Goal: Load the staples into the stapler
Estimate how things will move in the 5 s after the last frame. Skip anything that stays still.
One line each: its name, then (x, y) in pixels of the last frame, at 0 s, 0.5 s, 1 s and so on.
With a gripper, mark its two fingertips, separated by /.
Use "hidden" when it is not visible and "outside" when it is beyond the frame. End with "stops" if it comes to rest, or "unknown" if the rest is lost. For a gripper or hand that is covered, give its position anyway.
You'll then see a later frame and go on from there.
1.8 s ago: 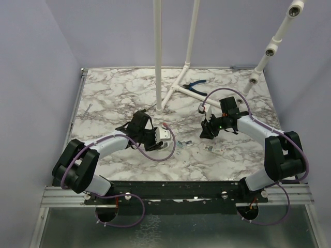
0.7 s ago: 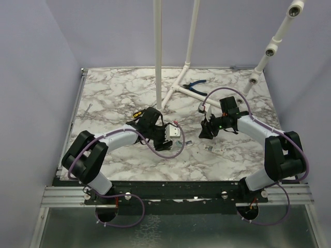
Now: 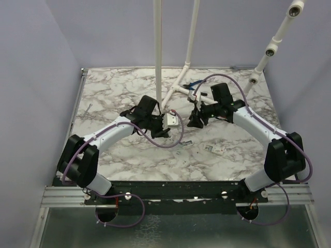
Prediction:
small white staple tray: (165, 136) (173, 126) (174, 124) (173, 124) (171, 122) (171, 126) (171, 130) (171, 134) (171, 134) (171, 134) hidden
robot's left gripper: (169, 134)/(169, 136) (174, 124)/(174, 126) (176, 123)/(177, 125) (175, 122)/(176, 123) (161, 120)/(161, 121) (156, 121)/(156, 124) (152, 123)/(154, 128) (150, 122)/(152, 132) (164, 139)/(163, 148) (174, 157)/(172, 162) (179, 154)/(178, 157)
robot's right gripper: (187, 126)/(189, 119) (177, 131)/(177, 122) (175, 130)/(175, 123) (176, 128)/(176, 125) (175, 125)/(176, 122) (178, 130)/(179, 127) (173, 136)/(173, 133) (174, 139)/(174, 130) (184, 131)/(185, 122) (197, 139)/(199, 133) (198, 138)/(200, 132)

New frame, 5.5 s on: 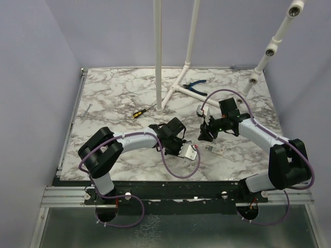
robot's left gripper: (180, 153)/(179, 156) (179, 154)/(178, 156) (179, 154)/(179, 156) (179, 155)/(179, 155) (186, 152)/(186, 152) (194, 137)/(194, 137) (181, 130)/(181, 135) (175, 125)/(176, 130) stops
robot's right gripper: (199, 139)/(200, 133) (199, 139)/(201, 133) (199, 139)/(201, 133) (199, 140)/(201, 134) (198, 136)/(200, 130) (198, 128)/(199, 121) (198, 148)/(200, 141) (191, 149)/(195, 143) (194, 145)/(196, 142) stops

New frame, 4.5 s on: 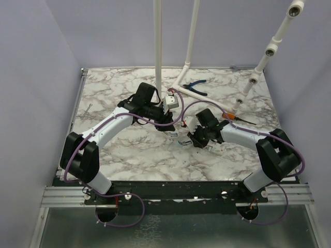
robot's left gripper: (174, 123)/(175, 129) (174, 123)/(175, 129) (174, 124)/(176, 130) (177, 122)/(178, 129) (173, 126)/(170, 137) (179, 130)/(174, 138) (180, 134)/(176, 140) (180, 137)/(178, 140) stops
robot's right gripper: (196, 145)/(197, 143) (195, 145)/(196, 144) (193, 144)/(193, 143) (185, 134)/(186, 134) (181, 138)/(181, 137) (180, 140)/(180, 140) (181, 138)/(181, 138) stops

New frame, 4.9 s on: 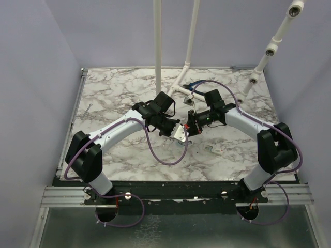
robot's left gripper: (180, 136)/(179, 138) (180, 137)/(180, 138) (180, 137)/(180, 137) (180, 138)/(180, 138) (180, 137)/(180, 137) (184, 138)/(184, 138) (187, 137)/(187, 137) stops
robot's right gripper: (180, 137)/(180, 137) (181, 137)/(181, 136) (182, 135)/(182, 135) (184, 133)/(184, 133) (189, 129)/(189, 126) (191, 133)/(191, 127) (189, 137)/(189, 133) stops

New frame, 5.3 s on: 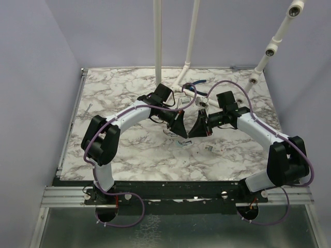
robot's left gripper: (188, 137)/(188, 137) (187, 137)/(188, 137) (181, 129)/(182, 133) (173, 122)/(175, 128) (173, 118)/(176, 124) stops
robot's right gripper: (189, 136)/(188, 134) (189, 136)/(189, 135) (190, 141)/(190, 141) stops

